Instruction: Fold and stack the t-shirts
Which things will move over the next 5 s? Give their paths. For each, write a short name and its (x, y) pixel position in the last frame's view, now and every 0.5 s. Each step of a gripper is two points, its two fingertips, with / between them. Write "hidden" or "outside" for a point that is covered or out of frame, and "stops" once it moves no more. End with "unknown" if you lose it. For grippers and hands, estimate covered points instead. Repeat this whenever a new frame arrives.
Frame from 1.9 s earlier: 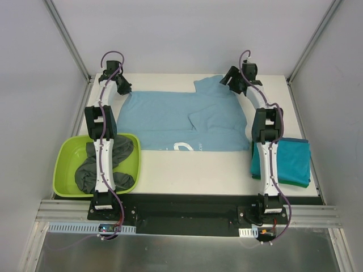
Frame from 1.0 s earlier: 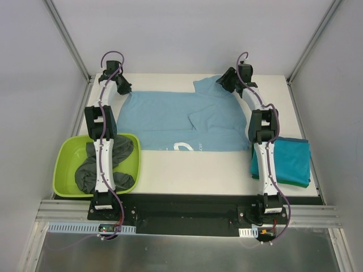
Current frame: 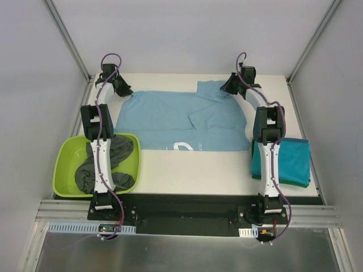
light blue t-shirt: (184, 119) (183, 122) (183, 126) (183, 129) stops
robot's left gripper: (133, 92)/(133, 92) (129, 93)/(130, 93) (126, 103)/(126, 103) (124, 109)/(125, 108) (124, 116)/(125, 116) (115, 122)/(132, 116) (126, 119)/(140, 112) (125, 123)/(140, 115) stops
robot's right gripper: (221, 88)/(221, 88) (224, 84)/(224, 84) (229, 97)/(229, 97) (233, 104)/(233, 104) (232, 111)/(232, 111) (226, 122)/(239, 125) (207, 102)/(220, 102) (204, 109)/(213, 107) (205, 107)/(212, 106) (206, 107)/(211, 106) (208, 108)/(208, 108)

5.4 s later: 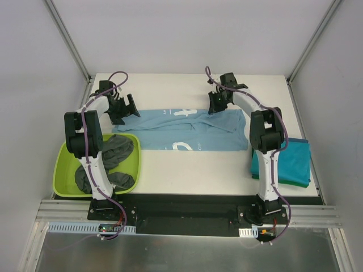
light blue t-shirt: (182, 130) (182, 130) (181, 131) (181, 131) (180, 131) (180, 133) (179, 134) stops
robot's right gripper: (210, 113)/(210, 113) (206, 123)/(206, 123) (200, 140)/(201, 140) (191, 129)/(209, 130) (199, 124)/(215, 126) (204, 146)/(222, 147) (200, 145)/(217, 142) (192, 144)/(207, 140) (186, 161)/(200, 157) (193, 145)/(209, 141) (199, 159)/(215, 155)

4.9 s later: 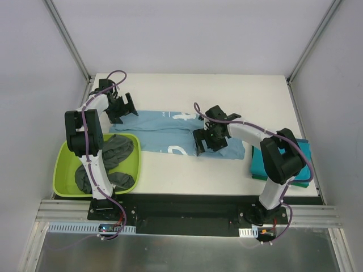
light blue t-shirt: (178, 134) (177, 141) (176, 143) (176, 143) (176, 143) (176, 143) (176, 143) (175, 143) (175, 143) (175, 143) (178, 131)
robot's right gripper: (198, 155)/(213, 151) (196, 167)/(211, 162) (195, 164)/(208, 153) (187, 162)/(195, 154) (191, 160)/(195, 156) (192, 159)/(195, 157) (194, 157)/(194, 157) (186, 154)/(186, 154) (176, 158)/(192, 153) (206, 155)/(223, 157) (213, 137)/(228, 143)

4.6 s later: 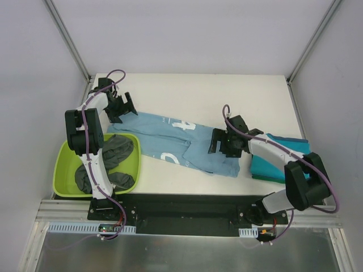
light blue t-shirt: (175, 143) (179, 126) (181, 116) (181, 116) (186, 117) (191, 118) (193, 118) (195, 117) (196, 117) (204, 124) (207, 126)
robot's left gripper: (122, 122)/(137, 114) (123, 121)/(137, 112) (123, 119)/(138, 111) (145, 120)/(163, 116) (166, 140)/(183, 139) (217, 151)/(234, 149) (155, 136)/(172, 131) (132, 147)/(150, 140) (126, 150)/(145, 143) (136, 153)/(155, 147) (155, 168)/(174, 165)
robot's right gripper: (209, 152)/(226, 156) (214, 127)/(229, 135) (221, 98)/(235, 104) (194, 120)/(209, 122) (204, 113)/(218, 119) (213, 93)/(226, 98) (199, 104)/(215, 105) (164, 169)/(174, 156) (168, 170)/(175, 162) (198, 180)/(204, 175) (202, 184)/(208, 179)

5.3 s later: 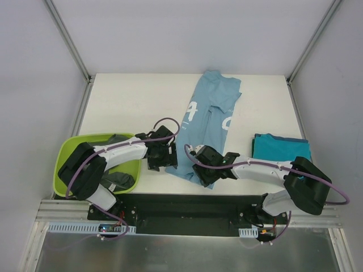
light blue t-shirt: (207, 126) (207, 128) (207, 131) (206, 131) (205, 134) (204, 138) (207, 129) (206, 124) stops
robot's left gripper: (160, 170)/(176, 167) (170, 170)/(171, 169) (168, 171)/(168, 171) (167, 172)/(167, 172) (163, 172)/(164, 172) (157, 169)/(157, 169) (169, 140)/(169, 140) (182, 113)/(182, 113) (185, 114)/(185, 113) (177, 114)/(192, 111) (162, 126)/(179, 123)
robot's right gripper: (202, 184)/(208, 179) (200, 185)/(207, 181) (196, 193)/(203, 187) (198, 198)/(205, 191) (202, 190)/(202, 190) (194, 202)/(194, 202) (207, 169)/(207, 169) (221, 143)/(221, 143) (222, 137)/(222, 137) (219, 131)/(232, 129) (200, 135)/(215, 130)

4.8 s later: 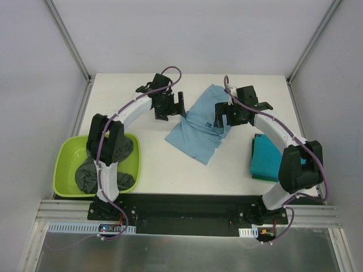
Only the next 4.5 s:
light blue t-shirt: (206, 122) (206, 122) (206, 122) (206, 122) (206, 123) (205, 124) (204, 124) (204, 124) (198, 130) (183, 154)
robot's left gripper: (169, 119)/(186, 116) (165, 135)/(181, 131) (164, 138)/(180, 133) (167, 137)/(173, 135) (167, 139)/(167, 139) (166, 139)/(166, 139) (166, 139)/(166, 139) (165, 139)/(166, 139) (157, 141)/(158, 141) (140, 138)/(141, 138)
robot's right gripper: (214, 126)/(231, 123) (192, 143)/(206, 139) (207, 117)/(222, 117) (216, 112)/(231, 111) (194, 160)/(206, 149) (199, 175)/(207, 164) (200, 171)/(208, 160) (200, 165)/(205, 159) (198, 168)/(199, 168) (181, 182)/(181, 182)

